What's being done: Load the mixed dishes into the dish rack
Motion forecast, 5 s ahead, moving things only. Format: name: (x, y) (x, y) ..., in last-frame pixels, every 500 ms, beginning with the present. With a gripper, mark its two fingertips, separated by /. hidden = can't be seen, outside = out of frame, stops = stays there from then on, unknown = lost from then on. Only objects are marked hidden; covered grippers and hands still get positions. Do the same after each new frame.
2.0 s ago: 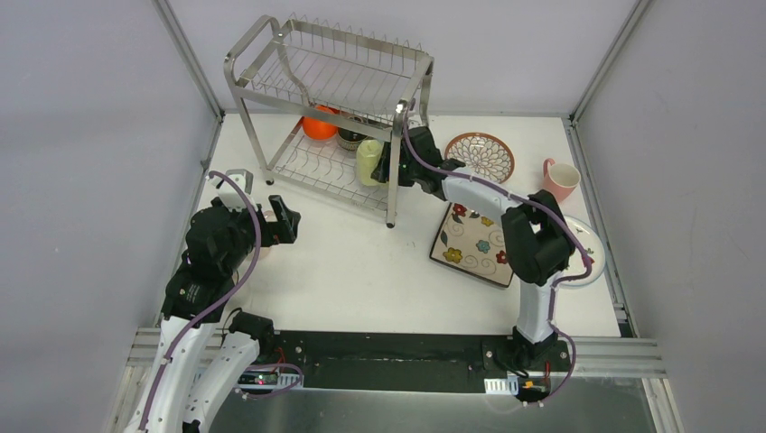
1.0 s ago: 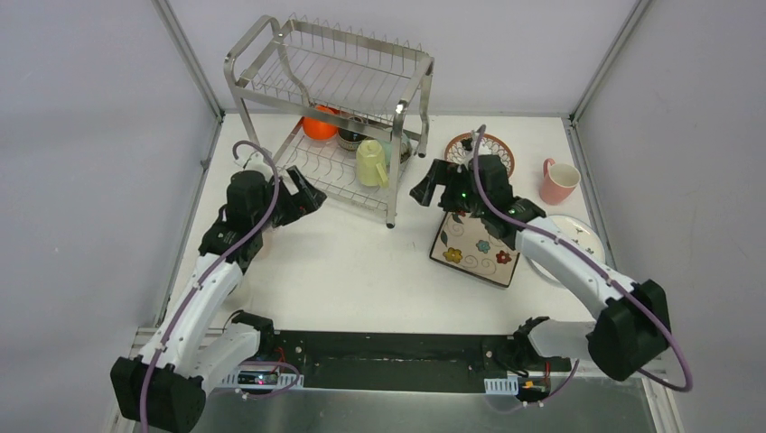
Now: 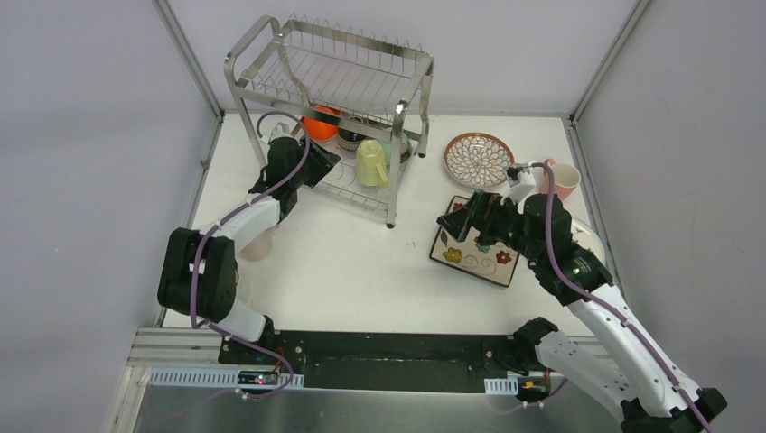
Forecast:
robot's left gripper: (330, 164)/(339, 155) (349, 153)/(357, 146) (359, 154)/(365, 149) (361, 157)/(369, 152) (352, 162)/(364, 155) (345, 167)/(359, 160) (346, 166)/(367, 156) (372, 173)/(388, 165) (381, 176)/(393, 169) (386, 179)/(398, 173) (390, 176)/(397, 173)
robot's right gripper: (440, 218)/(466, 218) (445, 221)/(470, 220) (450, 223)/(477, 223) stops

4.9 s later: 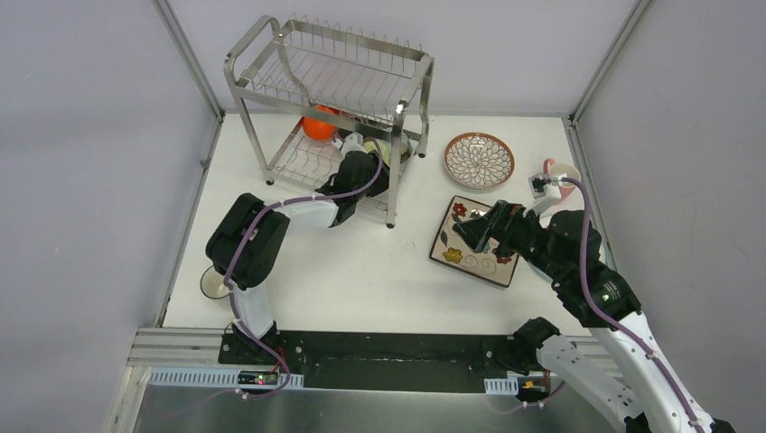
robot's left gripper: (389, 177)/(398, 173) (388, 178)/(390, 177) (391, 192)/(393, 193) (392, 191)/(394, 192) (382, 186)/(388, 188) (363, 182)/(379, 185) (364, 177)/(383, 179) (369, 174)/(387, 174) (370, 173)/(379, 173) (359, 178)/(373, 180) (367, 171)/(385, 172)

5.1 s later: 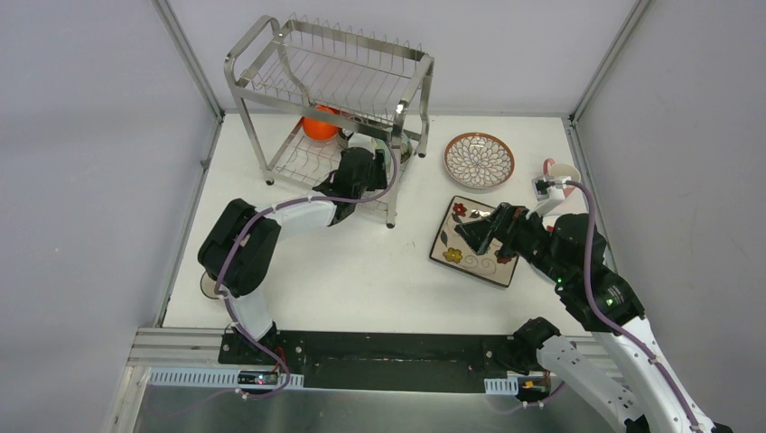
light green mug: (371, 160) (367, 161) (372, 165) (367, 163) (367, 162) (370, 161) (369, 161) (360, 163) (352, 164) stops
robot's left gripper: (369, 169)/(385, 170) (371, 176)/(375, 176) (379, 183)/(382, 184) (377, 182)/(379, 182) (377, 180)/(379, 180) (383, 180)/(384, 180) (375, 175)/(376, 176) (359, 179)/(365, 181) (351, 177)/(363, 178) (351, 176)/(368, 179) (343, 176)/(357, 177)

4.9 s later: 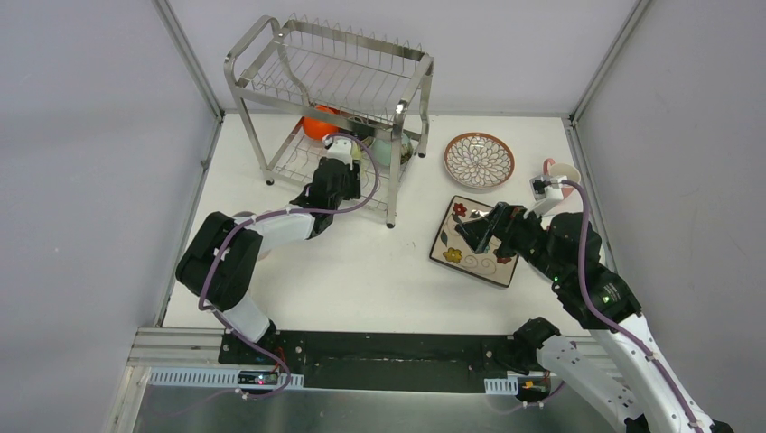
light green mug: (349, 160) (348, 160) (351, 162) (354, 163) (352, 162) (352, 161) (358, 162) (365, 164) (372, 165) stops
robot's left gripper: (343, 175)/(357, 177) (348, 174)/(355, 175) (350, 176)/(354, 177) (354, 174)/(358, 175) (353, 174)/(357, 175) (354, 176)/(358, 176) (361, 176)/(364, 176) (368, 177)/(371, 177) (374, 179)/(377, 180) stops

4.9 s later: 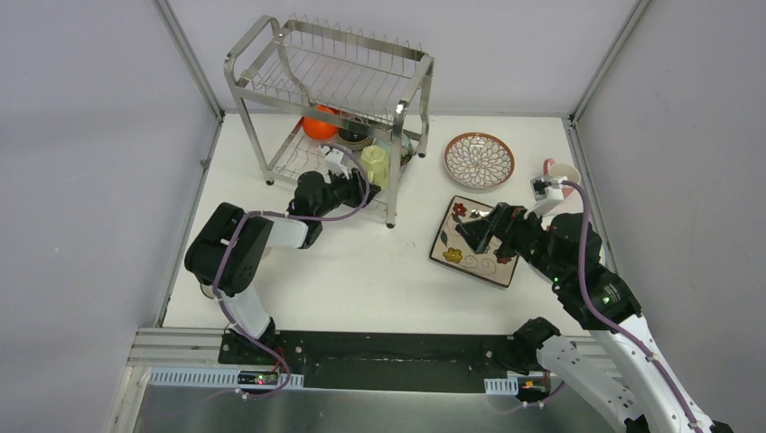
pale pink iridescent mug: (253, 237) (253, 237) (253, 237) (253, 237) (253, 237) (253, 237) (253, 237) (258, 236) (279, 229) (302, 222) (322, 217)
robot's left gripper: (372, 182)/(381, 185) (351, 182)/(371, 185) (301, 184)/(334, 176) (257, 200)/(285, 183) (233, 218)/(248, 201) (242, 225)/(252, 212) (250, 220)/(250, 220) (250, 215)/(251, 214) (277, 213)/(277, 213) (297, 214)/(298, 214) (317, 217)/(317, 217)
robot's right gripper: (458, 225)/(487, 224) (457, 225)/(485, 224) (457, 225)/(485, 225) (457, 225)/(485, 225) (456, 225)/(483, 225) (456, 224)/(484, 224) (455, 227)/(482, 226) (443, 238)/(464, 239) (413, 238)/(433, 243) (364, 238)/(385, 243) (331, 227)/(348, 236)

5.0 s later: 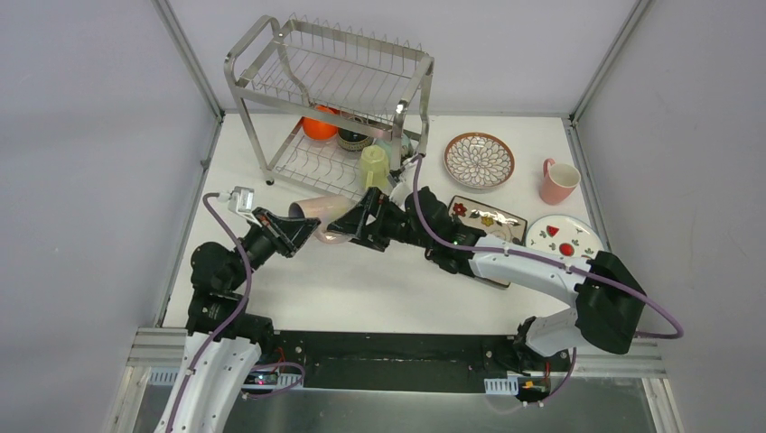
pale pink iridescent mug: (323, 216) (327, 200) (334, 200) (345, 214) (347, 220) (329, 202) (309, 194) (304, 176) (311, 156) (321, 147) (331, 142)
robot's left gripper: (318, 217)/(318, 217) (319, 211)/(319, 211) (316, 207)/(322, 215) (312, 209)/(326, 216) (292, 202)/(312, 204) (228, 179)/(269, 180) (195, 204)/(238, 194) (186, 207)/(228, 193) stops
robot's right gripper: (328, 227)/(345, 236) (321, 222)/(326, 226) (328, 227)/(330, 229) (345, 234)/(349, 235) (349, 241)/(354, 241) (337, 223)/(343, 220) (324, 209)/(328, 205) (325, 190)/(328, 185) (325, 173)/(329, 169) (338, 170)/(342, 167) (337, 165)/(346, 160)

